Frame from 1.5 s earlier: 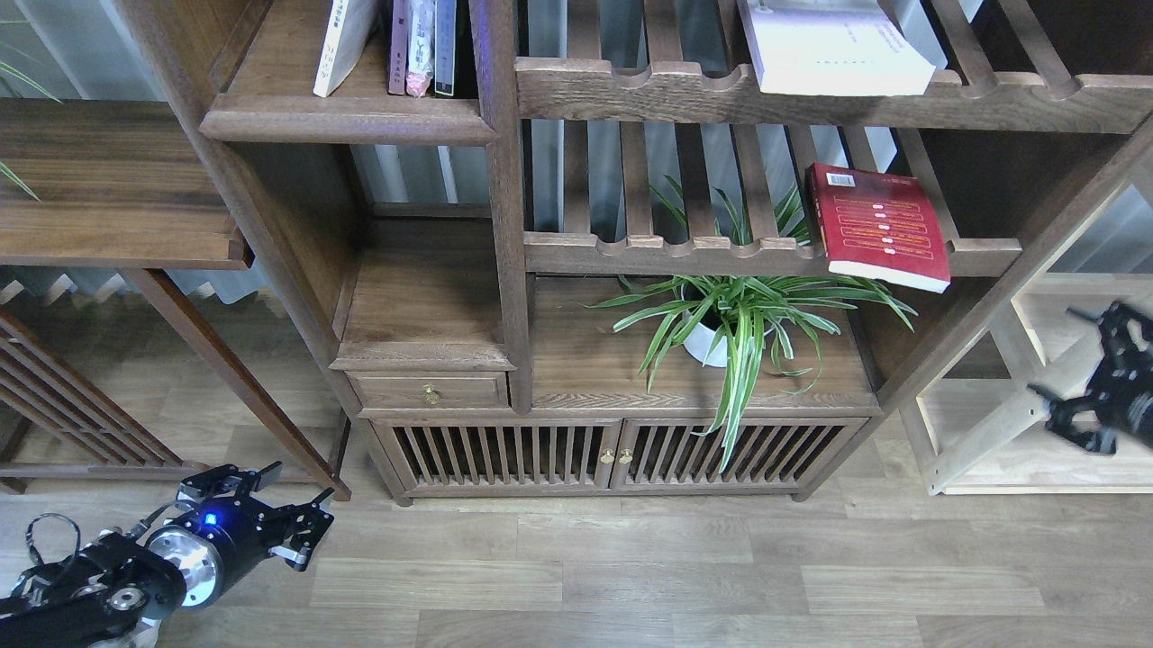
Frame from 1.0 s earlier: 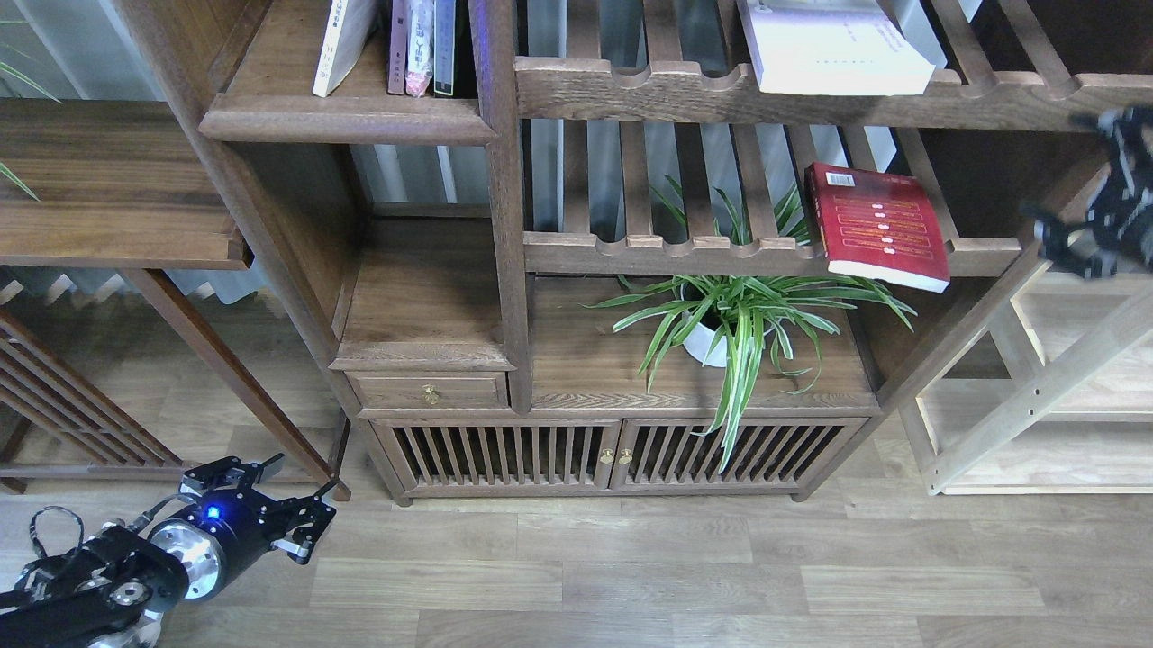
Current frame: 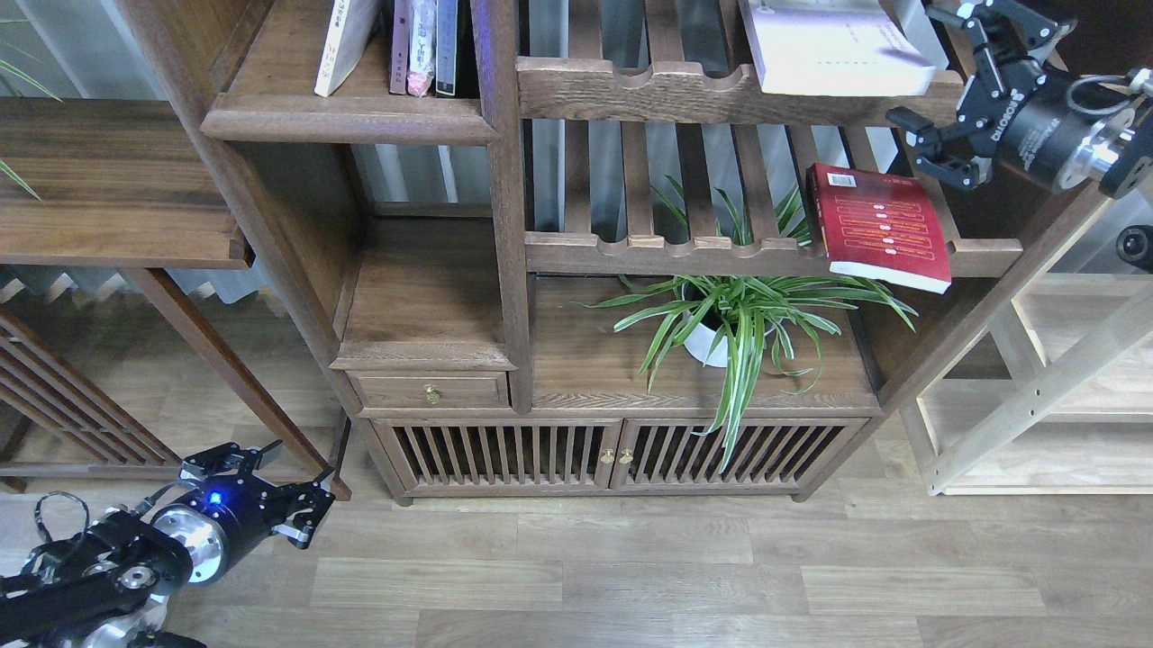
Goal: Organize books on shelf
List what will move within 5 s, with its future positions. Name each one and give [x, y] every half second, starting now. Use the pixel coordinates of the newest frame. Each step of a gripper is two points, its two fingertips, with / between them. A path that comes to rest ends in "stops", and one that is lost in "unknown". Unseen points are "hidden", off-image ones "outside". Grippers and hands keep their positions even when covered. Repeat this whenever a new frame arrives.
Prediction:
pale lavender book: [832, 40] [832, 23] [832, 6] [925, 6] [1088, 4] [1116, 4] [1119, 4] [1120, 12] [1123, 37] [1131, 64] [1114, 107]
robot's right gripper: [890, 38]/[960, 10] [835, 37]/[896, 5] outside outside outside outside outside outside outside outside outside

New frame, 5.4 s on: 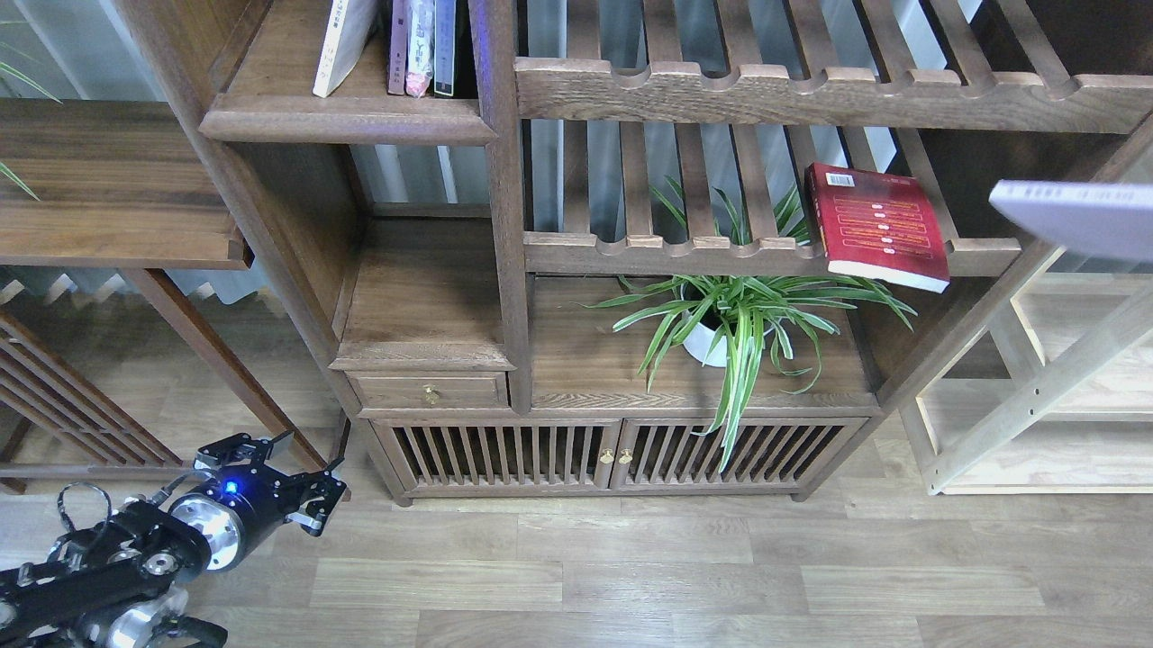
pale lavender book: [1092, 216] [1009, 282] [927, 348] [813, 405] [746, 428] [717, 439] [703, 431] [666, 404] [639, 391] [632, 389] [631, 380]
robot's left gripper: [319, 431]/[300, 474] [357, 428]/[337, 469] [451, 420]/[429, 458] [505, 429]/[478, 466] [568, 415]/[523, 455] [624, 396]/[570, 425] [598, 396]/[544, 422] [590, 391]/[538, 419] [587, 390]/[544, 413] [570, 396]/[570, 396] [570, 396]/[570, 396]
robot's right gripper: outside outside [1049, 340]/[1051, 340] [858, 370]/[859, 370] [797, 386]/[798, 385] [768, 396]/[769, 396] [759, 385]/[761, 384] [719, 353]/[721, 352] [686, 347]/[688, 346] [680, 349]/[681, 349] [672, 345]/[709, 339]

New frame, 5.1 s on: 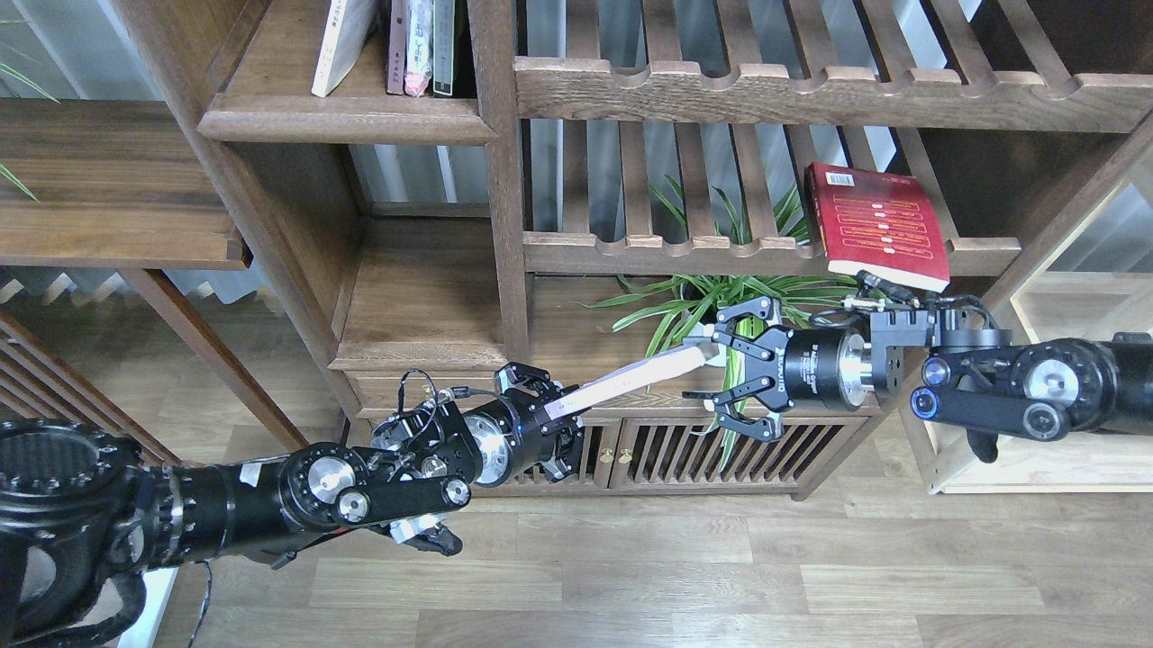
pale lavender book: [631, 378] [650, 385] [604, 336] [501, 272] [406, 187] [267, 81] [205, 22] [230, 12] [274, 4] [286, 8] [293, 10]
robot's left gripper: [570, 397]/[570, 397] [596, 418]/[596, 418] [558, 383]/[558, 383] [460, 321]/[460, 321] [372, 248]/[372, 248] [243, 109]/[243, 109] [131, 3]/[131, 3] outside outside [281, 12]/[281, 12] [297, 2]/[297, 2]
robot's right gripper: [672, 339]/[716, 335] [809, 318]/[857, 327] [988, 385]/[1046, 411] [1063, 474]/[1127, 513] [1040, 512]/[1109, 546] [1016, 509]/[1084, 540] [1005, 514]/[1073, 544] [1006, 537]/[1075, 567] [1001, 544]/[1070, 573] [1000, 555]/[1069, 584] [1001, 562]/[1071, 592]

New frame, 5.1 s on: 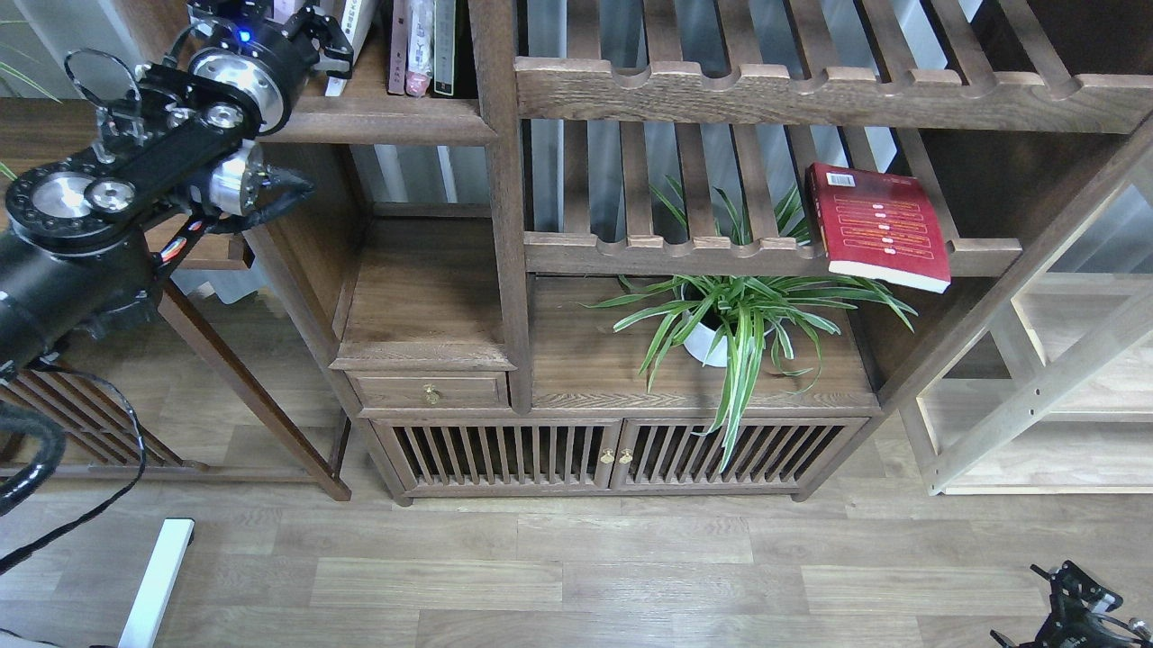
pale lavender book: [294, 11] [294, 16] [297, 20] [304, 22] [310, 16] [312, 14] [305, 18] [306, 11] [332, 8] [348, 20] [348, 27]
thin cream-white book: [351, 36] [351, 36] [353, 36] [358, 36] [366, 36] [373, 36] [369, 38] [367, 38] [370, 38] [381, 38] [382, 38]
robot's left gripper: [299, 8]/[299, 8] [292, 22]/[292, 22] [304, 30]/[302, 47] [302, 7]/[297, 60] outside/[303, 59] outside/[315, 59] [304, 26]/[303, 29] outside outside [362, 21]/[362, 22] [358, 11]/[360, 47]
robot's right gripper: [1001, 563]/[1071, 593] [1003, 568]/[1073, 599] [1001, 579]/[1071, 610] [1001, 589]/[1070, 621] [998, 597]/[1067, 630] [998, 602]/[1068, 635] [992, 604]/[1061, 636] stops

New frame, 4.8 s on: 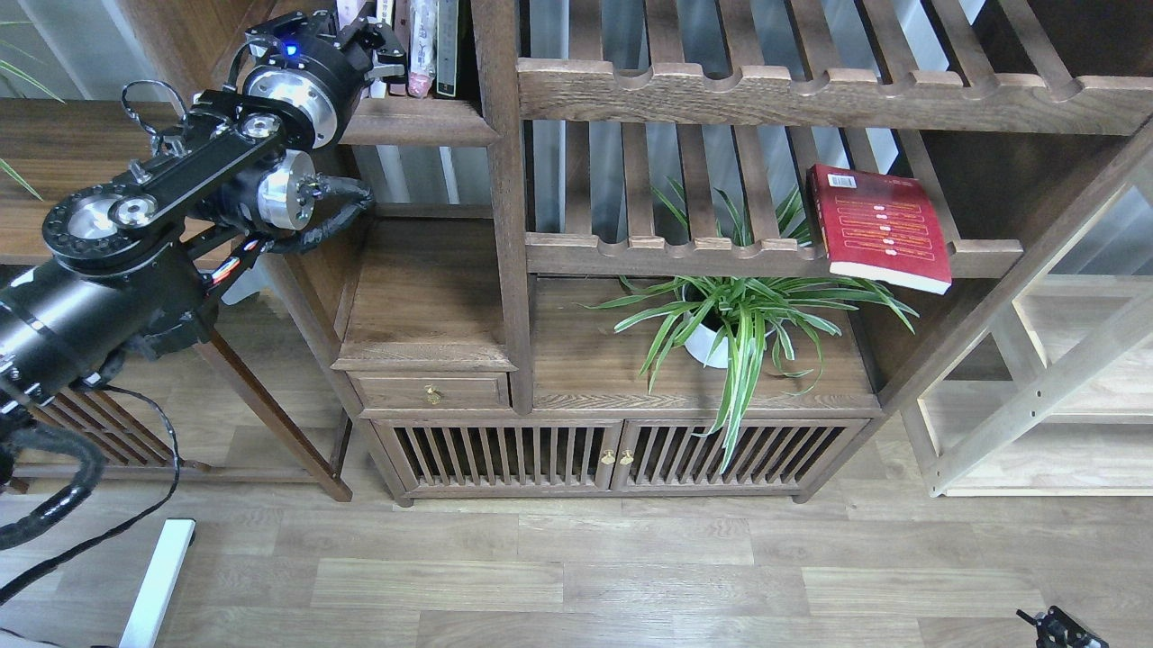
robot's left gripper: [361, 23]/[362, 33] outside/[343, 59] outside/[340, 54] [331, 50]/[328, 115] [313, 223]/[299, 275] [333, 415]/[312, 459] [340, 474]/[318, 519] [342, 475]/[321, 520] [347, 475]/[326, 520] [344, 473]/[323, 518] [345, 466]/[324, 510]
robot's right gripper: [987, 607]/[1056, 640] [983, 613]/[1051, 646] [977, 620]/outside [982, 624]/outside [976, 609]/[1043, 643] [980, 525]/[1042, 556] [888, 398]/[937, 422] [858, 342]/[909, 350] [886, 266]/[946, 265] [884, 217]/[949, 216] [880, 225]/[940, 223]

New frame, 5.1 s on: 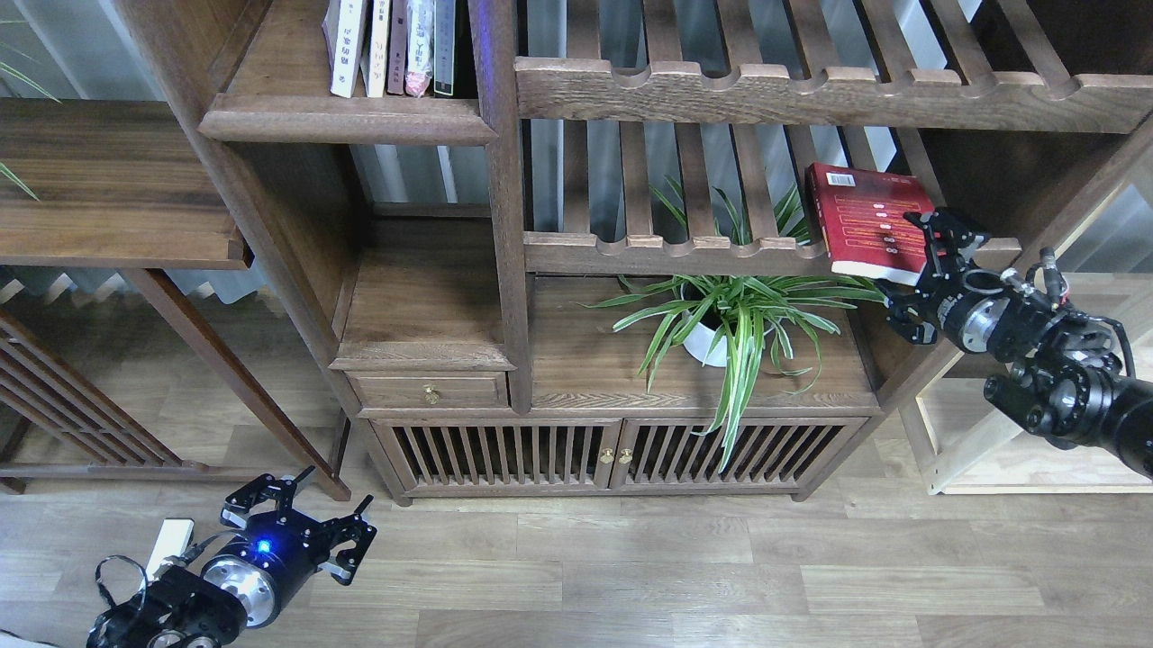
red book: [879, 227] [885, 214] [877, 221] [896, 222] [883, 220] [888, 224] [905, 244] [944, 261] [974, 274] [1015, 290] [1035, 311]
robot's left gripper: [345, 465]/[324, 510] [344, 464]/[323, 509] [342, 464]/[322, 509] [341, 465]/[320, 510] [334, 452]/[313, 496] [331, 450]/[309, 494] [327, 447]/[304, 491] [327, 442]/[303, 486] [327, 439]/[304, 482] [330, 433]/[307, 476] [333, 428]/[311, 471]
robot's right gripper: [878, 220]/[933, 218] [908, 216]/[910, 216] [908, 223]/[910, 223] [951, 222]/[953, 223] [928, 217]/[930, 218] [938, 220]/[940, 221] [958, 242]/[960, 243] [1000, 258]/[1002, 258] [1050, 265]/[1052, 266] [1096, 273]/[1099, 273] [1126, 295]/[1129, 296]

